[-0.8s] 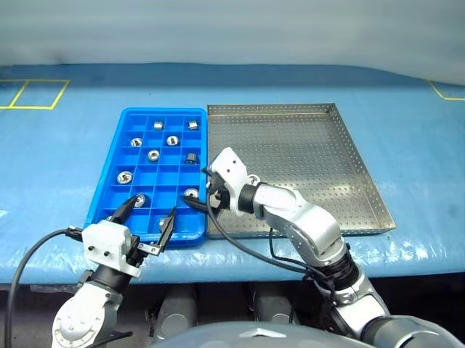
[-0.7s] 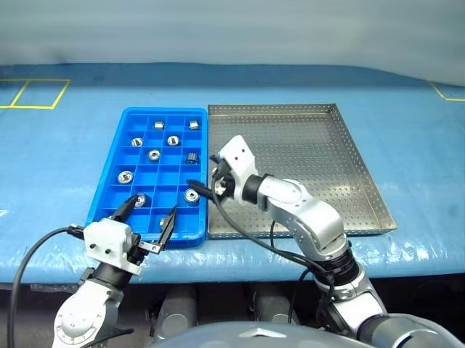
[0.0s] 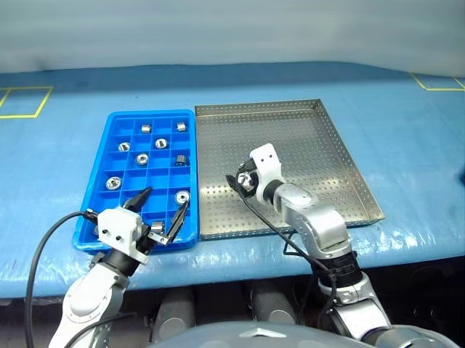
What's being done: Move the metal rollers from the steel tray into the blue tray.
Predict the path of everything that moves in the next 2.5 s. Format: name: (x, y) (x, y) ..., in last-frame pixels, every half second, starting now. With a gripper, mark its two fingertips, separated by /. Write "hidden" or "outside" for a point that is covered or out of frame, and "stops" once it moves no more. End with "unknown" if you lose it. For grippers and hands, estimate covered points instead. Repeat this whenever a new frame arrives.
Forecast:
metal roller: (245, 180) (233, 162) (207, 143) (178, 155) (182, 173) (170, 174)
left gripper: (151, 188)/(187, 201) (148, 193)/(184, 205) (139, 201)/(177, 211) (121, 212)/(163, 217) (124, 205)/(167, 212) (134, 189)/(173, 199)
right gripper: (227, 176)/(246, 163) (221, 164)/(237, 154) (197, 149)/(213, 140) (169, 161)/(184, 151) (175, 171)/(194, 159) (181, 154)/(206, 133)

